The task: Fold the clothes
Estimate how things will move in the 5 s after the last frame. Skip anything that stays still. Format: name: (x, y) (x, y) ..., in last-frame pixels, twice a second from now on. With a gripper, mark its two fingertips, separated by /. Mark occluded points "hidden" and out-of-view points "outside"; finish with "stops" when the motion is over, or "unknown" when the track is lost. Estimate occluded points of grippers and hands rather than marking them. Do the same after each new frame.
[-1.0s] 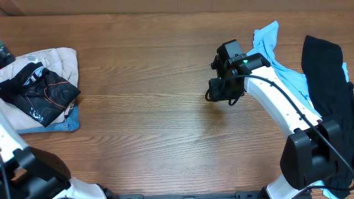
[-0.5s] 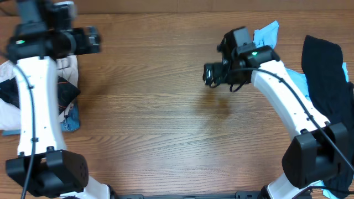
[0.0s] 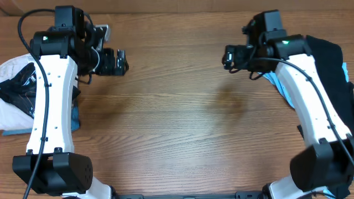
robot's left gripper: (100, 71)/(127, 69) (86, 82)/(118, 82) (75, 121)/(111, 120) (77, 126)/(112, 125) (77, 126)/(112, 125) (77, 126)/(112, 125) (77, 126)/(112, 125) (77, 126)/(112, 125) (77, 126)/(112, 125) (77, 126)/(112, 125) (85, 130)/(119, 132)
robot's right gripper: (224, 63)/(251, 65) (239, 75)/(268, 78) (254, 108)/(284, 110) (254, 115)/(284, 118) (255, 118)/(286, 121) (258, 123)/(289, 122) (259, 110)/(290, 108) (250, 114)/(280, 110) stops

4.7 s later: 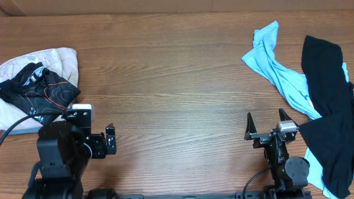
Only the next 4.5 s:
robot's left gripper: (77, 126)/(112, 126) (91, 127)/(122, 128) (91, 113)/(122, 113) (95, 117)/(124, 117) stops

